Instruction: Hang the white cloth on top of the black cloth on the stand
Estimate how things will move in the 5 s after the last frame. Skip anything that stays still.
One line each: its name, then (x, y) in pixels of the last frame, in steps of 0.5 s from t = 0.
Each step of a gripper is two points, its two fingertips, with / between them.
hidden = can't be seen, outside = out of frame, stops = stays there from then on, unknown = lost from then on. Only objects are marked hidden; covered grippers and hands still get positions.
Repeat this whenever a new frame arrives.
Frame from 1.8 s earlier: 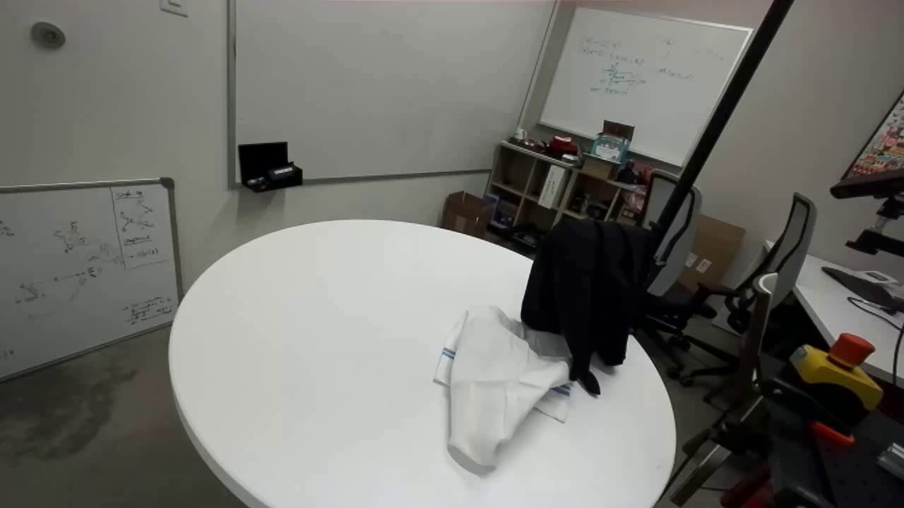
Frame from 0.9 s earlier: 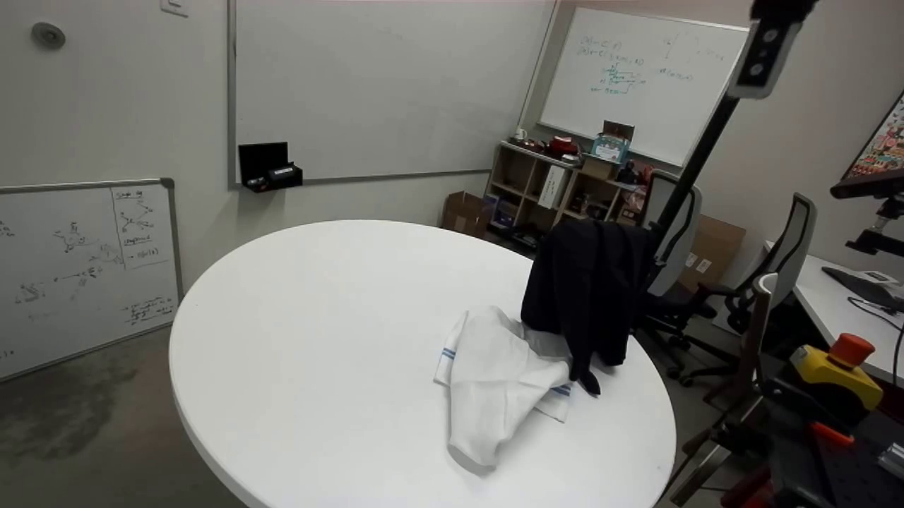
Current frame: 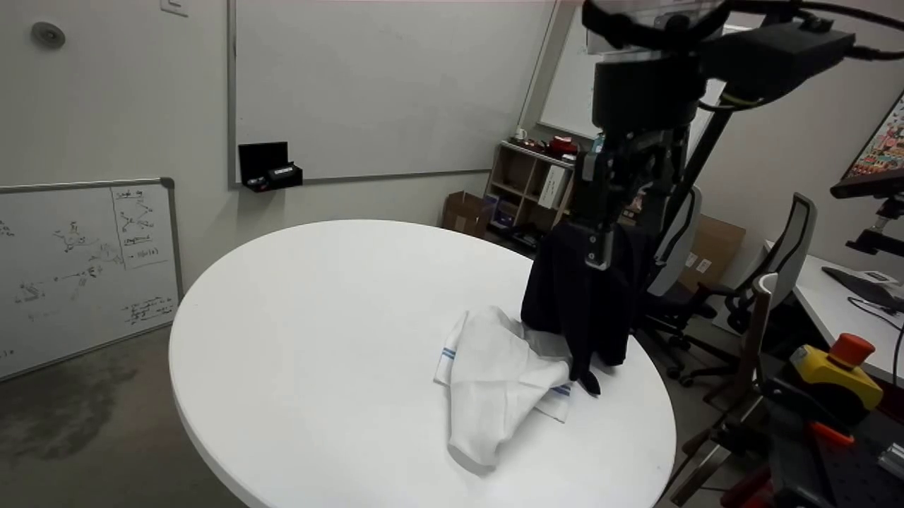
gripper: (645, 230)/(598, 261) (623, 259)/(572, 295) (603, 283)/(549, 318) (600, 282)/(547, 317) (565, 288)/(513, 316) (522, 312)/(476, 345) (508, 344)/(471, 383) (498, 363)/(468, 400) (492, 384)/(482, 396) (488, 385)/(487, 386) (474, 349)/(473, 350)

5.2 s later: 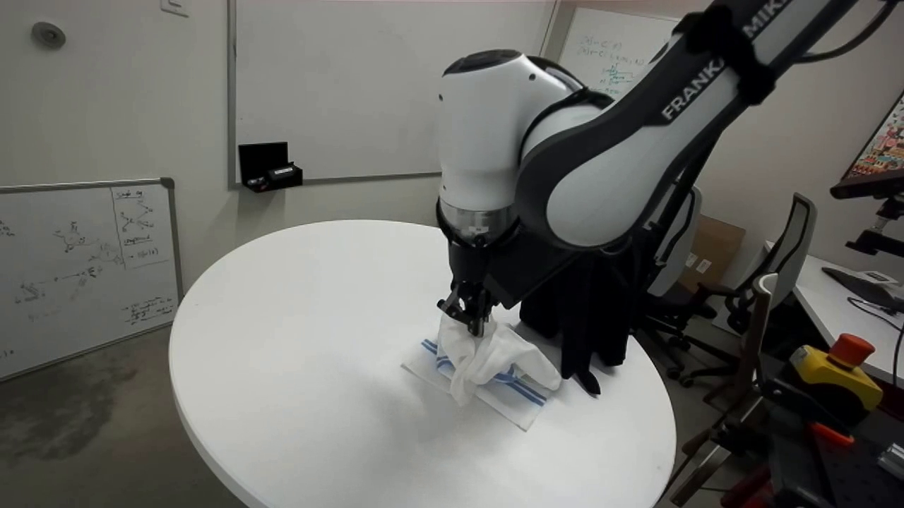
white cloth with blue stripes: (484, 365) (473, 352) (496, 313) (537, 271) (579, 218) (622, 190) (634, 163) (619, 134) (597, 116) (569, 137) (558, 163)
gripper: (477, 331)/(476, 332) (489, 289)/(488, 290) (534, 227)/(533, 228) (575, 181)/(574, 181) (626, 114)/(624, 114) (685, 75)/(683, 75) (686, 55)/(684, 55) (657, 30)/(655, 30) outside (605, 30)/(604, 29) (567, 88)/(566, 88)

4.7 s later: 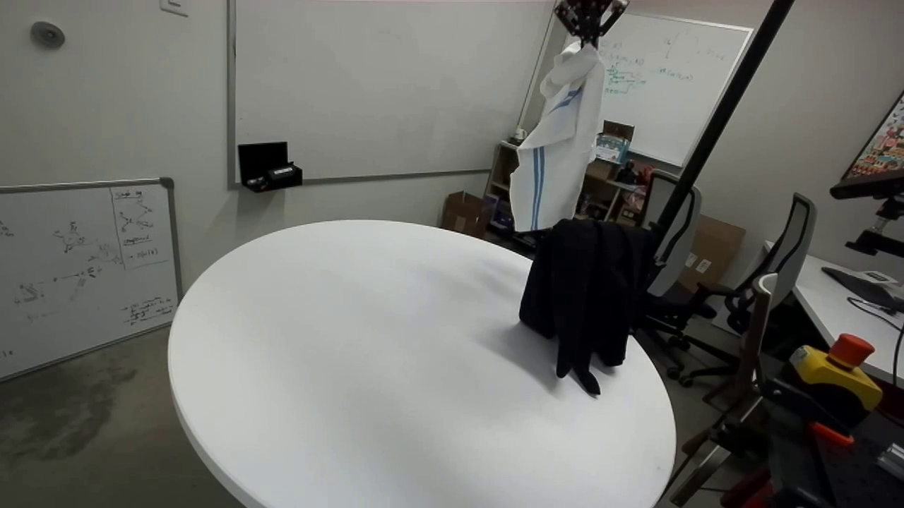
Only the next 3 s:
white cloth with blue stripes: (559, 144) (558, 172) (556, 200) (565, 218) (608, 203) (618, 219) (600, 275)
gripper: (591, 57)/(589, 57) (559, 99)/(558, 99) (564, 148)/(562, 148) (633, 160)/(632, 160) (689, 151)/(688, 151) (710, 172)/(697, 172) (735, 174)/(684, 179)

